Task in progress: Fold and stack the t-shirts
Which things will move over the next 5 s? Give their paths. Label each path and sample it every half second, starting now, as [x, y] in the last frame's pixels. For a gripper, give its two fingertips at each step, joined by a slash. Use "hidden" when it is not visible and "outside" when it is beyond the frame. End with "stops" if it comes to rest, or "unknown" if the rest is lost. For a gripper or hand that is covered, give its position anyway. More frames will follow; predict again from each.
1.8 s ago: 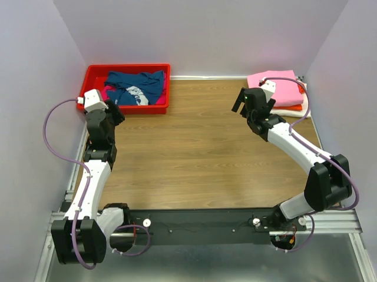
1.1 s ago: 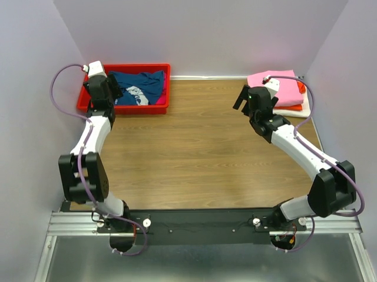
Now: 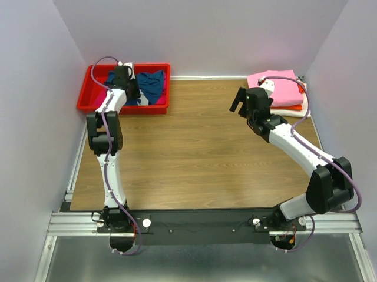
dark blue t-shirt: [135, 88] [135, 85] [143, 72] [155, 92] [164, 133] [164, 133] [165, 133] [168, 122] [181, 107] [206, 123] [214, 135]
robot's left gripper: [133, 95]/[138, 94] [135, 87]/[135, 87] [130, 35]/[130, 35] [146, 45]/[153, 47] [151, 113]/[161, 111] [134, 146]/[146, 142] [132, 153]/[141, 150] [134, 124]/[134, 124] [121, 80]/[121, 80] [136, 108]/[142, 106] [150, 139]/[158, 137]
robot's right gripper: [234, 103]/[253, 109] [234, 103]/[253, 109] [231, 102]/[250, 108] [232, 101]/[251, 107] [213, 117]/[229, 118] [199, 127]/[212, 127] [197, 129]/[205, 129] [205, 121]/[205, 121] [231, 81]/[231, 81] [250, 86]/[250, 86] [236, 118]/[247, 118]

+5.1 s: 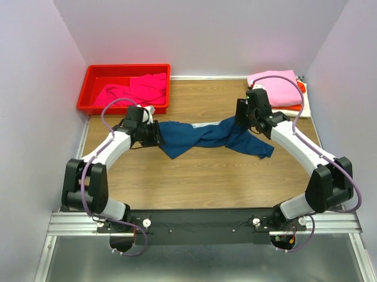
dark blue t-shirt: [214, 136] [214, 136] [216, 136] [214, 132] [197, 97] [198, 96] [204, 132] [205, 136] stops
robot's left gripper: [158, 144]/[165, 143] [164, 150]/[171, 148] [169, 146]/[174, 145] [170, 134]/[170, 134] [140, 51]/[140, 51] [128, 61]/[128, 61] [141, 100]/[148, 98] [158, 130]/[166, 129] [156, 145]/[164, 143] [156, 147]/[163, 145] [159, 147]/[160, 147]
robot's right gripper: [235, 118]/[248, 119] [237, 123]/[251, 126] [238, 125]/[253, 129] [244, 121]/[244, 121] [253, 69]/[253, 69] [269, 60]/[269, 60] [236, 92]/[240, 92] [227, 108]/[240, 108] [225, 109]/[238, 109] stops

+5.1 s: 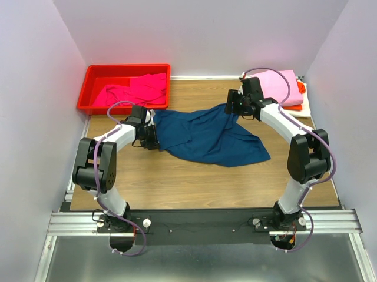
dark blue t-shirt: [205, 136] [202, 136] [201, 136] [201, 136] [200, 134] [198, 116] [199, 78] [206, 71] [206, 93] [200, 61] [206, 100]
robot's left gripper: [160, 147]/[160, 147] [142, 126]/[142, 126] [133, 121]/[133, 121] [133, 121]/[133, 121] [133, 120]/[133, 120] [125, 70]/[125, 70] [107, 16]/[107, 16] outside [111, 3]/[111, 3] [98, 0]/[98, 0] [67, 9]/[67, 9]
robot's right gripper: [225, 110]/[238, 111] [232, 111]/[244, 114] [235, 118]/[243, 121] [234, 114]/[240, 115] [237, 114]/[237, 114] [262, 66]/[262, 66] [302, 17]/[302, 17] outside [302, 20]/[302, 20] [336, 17]/[336, 17] [367, 22]/[367, 22]

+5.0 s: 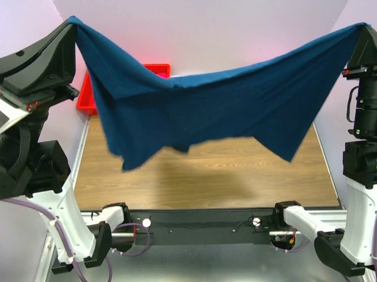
dark blue t-shirt: [206, 100] [205, 133] [197, 146] [191, 157] [191, 157] [194, 150] [199, 146] [199, 146] [198, 143] [197, 134] [197, 133]
robot's left gripper: [67, 9]/[67, 9] [128, 27]/[128, 27] [161, 79]/[171, 77] [148, 124]/[160, 120] [149, 136]/[161, 132] [152, 124]/[163, 119] [150, 117]/[161, 113] [147, 142]/[160, 136] [150, 139]/[162, 133] [152, 122]/[164, 117] [150, 121]/[162, 117]
robot's right gripper: [367, 22]/[367, 22] [304, 52]/[304, 52] [254, 94]/[272, 97] [231, 111]/[246, 113] [227, 125]/[241, 128] [231, 114]/[245, 119] [232, 112]/[246, 116] [225, 130]/[240, 134] [223, 129]/[237, 133] [221, 114]/[235, 119] [221, 117]/[235, 120]

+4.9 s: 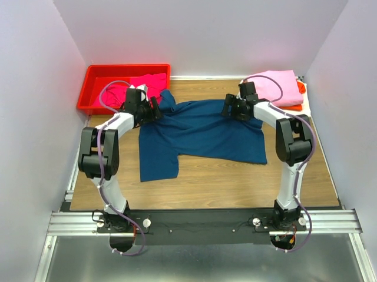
robot's left gripper: [151, 120]/[163, 116] [149, 138]/[162, 134] [150, 125]/[161, 120] [133, 137]/[146, 130] [128, 162]/[138, 156] [132, 165]/[139, 163] [139, 162]/[139, 162] [140, 162]/[140, 162] [141, 162]/[141, 162] [142, 157]/[142, 157] [135, 137]/[135, 137]
robot's right gripper: [221, 115]/[235, 118] [215, 129]/[230, 131] [214, 123]/[229, 125] [213, 116]/[228, 119] [222, 125]/[237, 129] [228, 130]/[243, 135] [246, 139]/[262, 147] [253, 150]/[261, 154] [253, 156]/[259, 158] [255, 159]/[255, 159] [257, 170]/[257, 170]

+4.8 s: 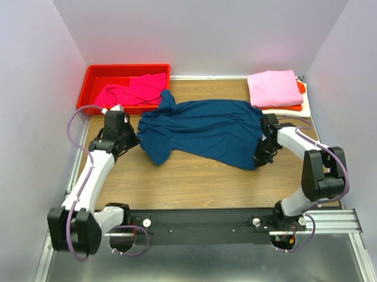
dark blue t-shirt: [199, 130] [198, 138] [197, 144] [197, 142] [199, 137] stops
robot's left gripper: [139, 140]/[139, 140] [130, 144]/[130, 144] [128, 158]/[128, 158] [139, 132]/[139, 132] [148, 109]/[148, 109] [149, 103]/[149, 103] [149, 105]/[149, 105] [148, 105]/[148, 105] [143, 109]/[154, 104] [147, 129]/[158, 124] [154, 136]/[163, 132]
robot's right gripper: [255, 167]/[255, 167] [257, 176]/[257, 176] [255, 187]/[255, 187] [254, 179]/[254, 179] [262, 165]/[262, 165] [263, 155]/[263, 155] [264, 151]/[264, 151] [264, 149]/[264, 149] [260, 132]/[273, 141] [252, 139]/[265, 148] [246, 148]/[259, 156]

